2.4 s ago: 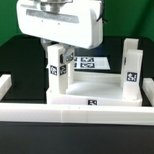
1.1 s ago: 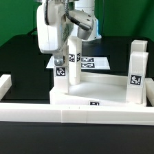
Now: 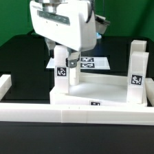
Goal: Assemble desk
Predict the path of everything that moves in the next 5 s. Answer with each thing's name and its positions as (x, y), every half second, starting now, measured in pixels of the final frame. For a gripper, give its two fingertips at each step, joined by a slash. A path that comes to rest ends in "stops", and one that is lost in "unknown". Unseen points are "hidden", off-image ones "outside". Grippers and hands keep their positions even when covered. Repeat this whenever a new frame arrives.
gripper: (55, 57)/(69, 65) (49, 58)/(75, 63) (47, 60)/(76, 62) (53, 60)/(70, 61) (55, 60)/(68, 61) (56, 60)/(67, 62) (57, 59)/(64, 63) (60, 59)/(62, 63) (59, 58)/(63, 66) (53, 58)/(70, 66) (48, 59)/(74, 64)

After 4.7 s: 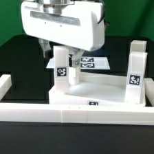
gripper: (50, 58)/(72, 65) (47, 59)/(74, 63) (45, 61)/(74, 63) (52, 62)/(66, 62) (53, 62)/(66, 63) (54, 61)/(65, 63) (57, 61)/(63, 64) (59, 60)/(61, 65) (62, 61)/(60, 65) (59, 59)/(61, 68) (55, 59)/(66, 67)

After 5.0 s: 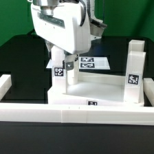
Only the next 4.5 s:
gripper: (55, 59)/(66, 67) (49, 60)/(73, 66) (46, 61)/(74, 65) (44, 63)/(74, 63) (52, 63)/(65, 63) (53, 62)/(66, 63) (54, 61)/(65, 63) (53, 59)/(64, 62) (49, 57)/(71, 63) (49, 57)/(71, 64)

